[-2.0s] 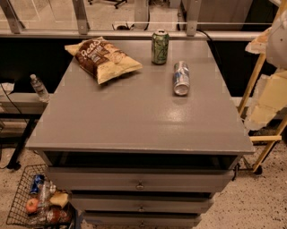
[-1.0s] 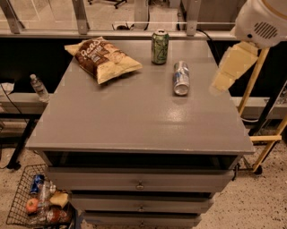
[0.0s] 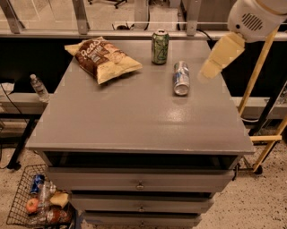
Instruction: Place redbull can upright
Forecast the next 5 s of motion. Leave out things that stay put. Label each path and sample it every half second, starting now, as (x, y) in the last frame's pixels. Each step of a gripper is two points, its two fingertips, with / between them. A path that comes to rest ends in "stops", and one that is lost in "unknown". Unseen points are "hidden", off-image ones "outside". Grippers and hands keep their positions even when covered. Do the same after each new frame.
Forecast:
robot gripper: (202, 80)/(237, 34) (192, 69)/(233, 39) (178, 64)/(228, 51) (176, 61)/(228, 54) (172, 56)/(225, 59) (164, 57)/(220, 63) (157, 61)/(214, 68) (153, 65)/(208, 68) (151, 68)/(205, 68) (155, 71)/(200, 71) (165, 79)/(189, 77)

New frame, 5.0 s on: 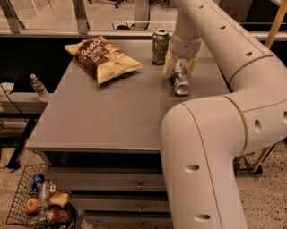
blue and silver Red Bull can: (180, 78) (180, 77) (183, 71) (185, 65) (184, 60) (182, 57) (181, 58) (178, 62) (177, 63) (176, 65) (176, 67)
robot gripper: (165, 79)/(189, 77) (169, 77)/(188, 75) (171, 70)/(190, 68) (173, 62)/(190, 58) (171, 55)/(184, 48) (169, 52)/(180, 46) (167, 54)/(178, 47) (167, 57)/(175, 48) (166, 59)/(174, 49) (166, 62)/(174, 50) (168, 67)/(174, 52)

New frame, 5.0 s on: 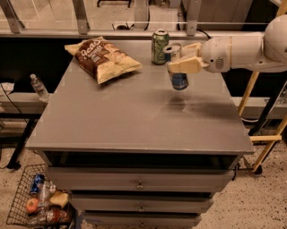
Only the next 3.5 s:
blue and silver Red Bull can: (176, 67) (175, 71) (174, 73) (176, 74) (176, 74) (175, 75) stops
robot gripper: (168, 67)/(174, 52) (169, 72)/(175, 56) (167, 75)/(174, 59) (169, 75)/(176, 60) (169, 75)/(176, 60) (168, 76)/(176, 61) (165, 81)/(175, 62) (175, 89)/(188, 52)

